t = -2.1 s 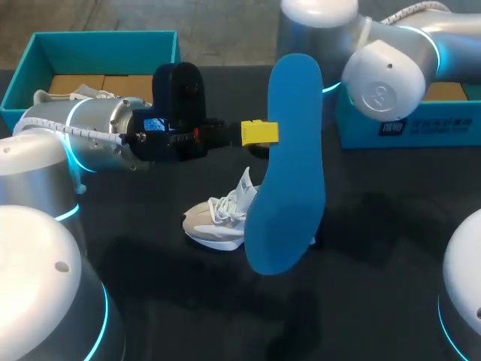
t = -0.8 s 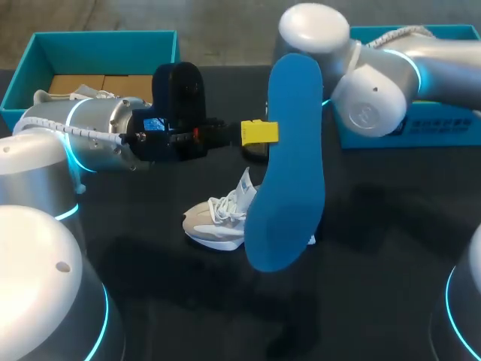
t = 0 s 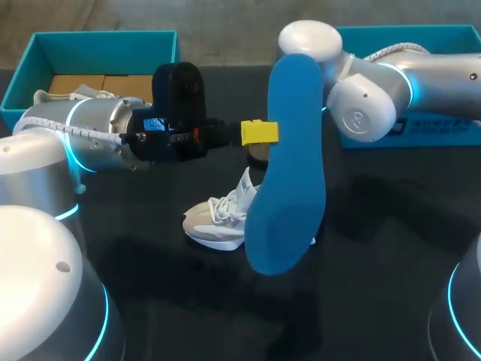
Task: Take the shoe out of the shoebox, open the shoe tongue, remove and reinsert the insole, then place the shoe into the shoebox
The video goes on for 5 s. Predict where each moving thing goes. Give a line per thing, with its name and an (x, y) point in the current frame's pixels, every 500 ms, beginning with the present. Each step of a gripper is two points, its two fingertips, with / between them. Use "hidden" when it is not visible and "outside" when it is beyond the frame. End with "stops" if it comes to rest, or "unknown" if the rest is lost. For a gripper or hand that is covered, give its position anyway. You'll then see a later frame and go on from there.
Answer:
white and beige sneaker: (249, 216) (242, 212) (247, 197) (246, 198) (257, 192) (272, 188) (276, 188) (273, 193) (271, 197) stops
robot's right gripper: (284, 209)/(285, 190) (277, 203)/(277, 202) (283, 204)/(284, 203) (284, 203)/(284, 202) (284, 205)/(286, 205) (293, 212)/(295, 212) (292, 213)/(294, 213) (288, 223)/(290, 223) (270, 220)/(291, 225) (275, 210)/(309, 220) (274, 192)/(305, 204)

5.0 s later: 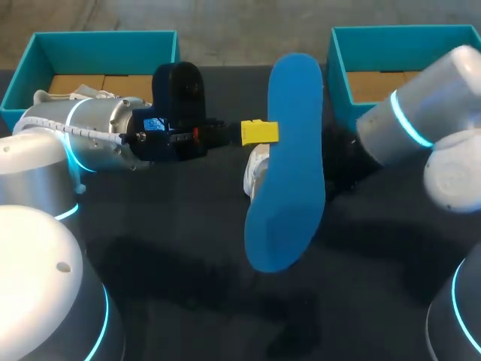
blue and black insole: (289, 168) (289, 168) (282, 160) (269, 146) (266, 142) (267, 140) (268, 139) (270, 140) (272, 141) (274, 146) (276, 151)
robot's left gripper: (280, 130)/(279, 130) (280, 130)/(279, 130) (280, 131)/(279, 131) (259, 125)/(258, 126) (254, 129)/(253, 130) (256, 129)/(255, 130) (260, 137)/(260, 139) (258, 141)/(257, 142) (258, 141)/(257, 142) (259, 146)/(259, 147) (259, 169)/(258, 169)
robot's right gripper: (274, 192)/(305, 204) (298, 163)/(320, 185) (306, 156)/(322, 181) (313, 141)/(320, 170) (315, 140)/(318, 170) (314, 139)/(316, 169) (318, 133)/(321, 166) (327, 127)/(330, 161) (326, 124)/(327, 158) (326, 121)/(327, 154) (323, 117)/(323, 151)

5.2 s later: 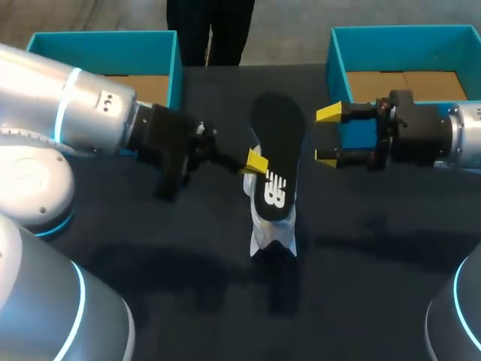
blue and black insole: (277, 153) (282, 152) (286, 153) (287, 155) (285, 153) (282, 161) (276, 163) (269, 164) stops
robot's left gripper: (265, 168)/(265, 168) (273, 165)/(272, 166) (278, 166)/(278, 166) (278, 166)/(278, 166) (277, 167)/(265, 176) (272, 154)/(238, 179) (271, 137)/(228, 165) (262, 131)/(213, 152) (270, 135)/(218, 146) (275, 134)/(223, 141) (276, 132)/(224, 141)
robot's right gripper: (316, 119)/(316, 153) (298, 127)/(298, 150) (289, 129)/(289, 145) (284, 138)/(284, 141) (283, 141)/(283, 142) (279, 149)/(279, 150) (273, 153)/(273, 155) (266, 154)/(267, 156) (260, 154)/(261, 156) (263, 154)/(263, 155) (265, 153)/(265, 154)

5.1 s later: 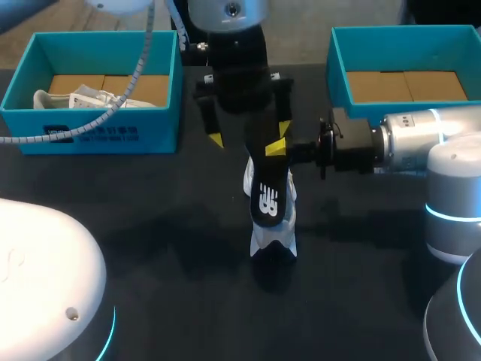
blue and black insole: (267, 162) (267, 162) (269, 162) (275, 159) (282, 157) (284, 157) (286, 157) (286, 156) (280, 158) (276, 160) (272, 162)
robot's left gripper: (276, 133)/(224, 143) (279, 138)/(228, 147) (285, 131)/(235, 143) (277, 127)/(231, 146) (266, 127)/(227, 155) (260, 123)/(232, 154) (253, 124)/(235, 159) (242, 125)/(229, 160) (247, 127)/(239, 160) (253, 121)/(246, 153) (255, 113)/(251, 147)
robot's right gripper: (265, 153)/(266, 155) (266, 156)/(266, 157) (268, 152)/(268, 154) (273, 147)/(273, 149) (280, 145)/(280, 146) (282, 147)/(282, 149) (285, 146)/(285, 148) (285, 143)/(285, 144) (280, 145)/(280, 146) (280, 144)/(280, 146) (271, 148)/(271, 149)

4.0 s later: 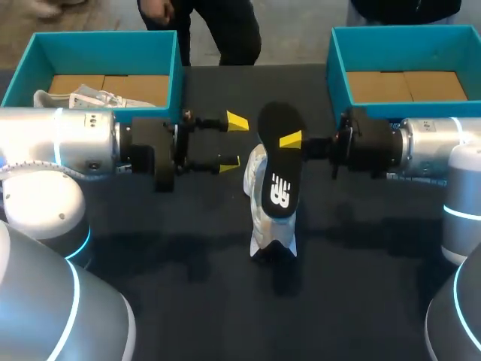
blue and black insole: (280, 158) (276, 160) (272, 162) (268, 163) (266, 164) (265, 165) (265, 164) (265, 165) (262, 165) (259, 165) (256, 165)
robot's left gripper: (247, 127)/(239, 160) (253, 121)/(246, 153) (255, 113)/(251, 147) (260, 115)/(256, 147) (262, 123)/(260, 143) (266, 130)/(265, 142) (268, 136)/(267, 142) (269, 139)/(268, 141) (266, 141)/(266, 143) (262, 142)/(262, 144) (259, 139)/(259, 141)
robot's right gripper: (280, 145)/(280, 146) (280, 144)/(280, 146) (271, 148)/(271, 149) (265, 150)/(265, 152) (263, 151)/(263, 152) (262, 152)/(262, 153) (262, 152)/(262, 153) (263, 151)/(263, 153) (273, 139)/(273, 165) (302, 134)/(303, 168) (312, 131)/(314, 165)

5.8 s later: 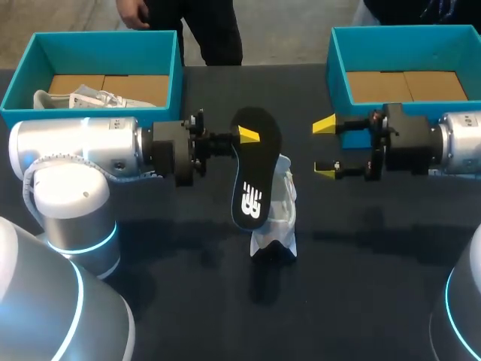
blue and black insole: (255, 165) (254, 165) (254, 164) (253, 163) (249, 164) (244, 165) (240, 166) (237, 167) (236, 170) (238, 174) (240, 179)
robot's left gripper: (259, 139)/(258, 141) (259, 139)/(258, 141) (260, 140)/(260, 143) (261, 143)/(261, 146) (255, 147)/(255, 150) (254, 147)/(254, 150) (254, 158)/(254, 161) (253, 164)/(253, 167) (252, 164)/(252, 167) (251, 175)/(251, 178) (253, 180)/(253, 183)
robot's right gripper: (313, 131)/(314, 165) (313, 131)/(314, 165) (310, 134)/(315, 163) (306, 135)/(315, 146) (307, 140)/(318, 147) (308, 141)/(318, 148) (317, 161)/(327, 154) (318, 179)/(327, 165) (318, 177)/(327, 163) (318, 190)/(330, 165) (318, 199)/(328, 172)

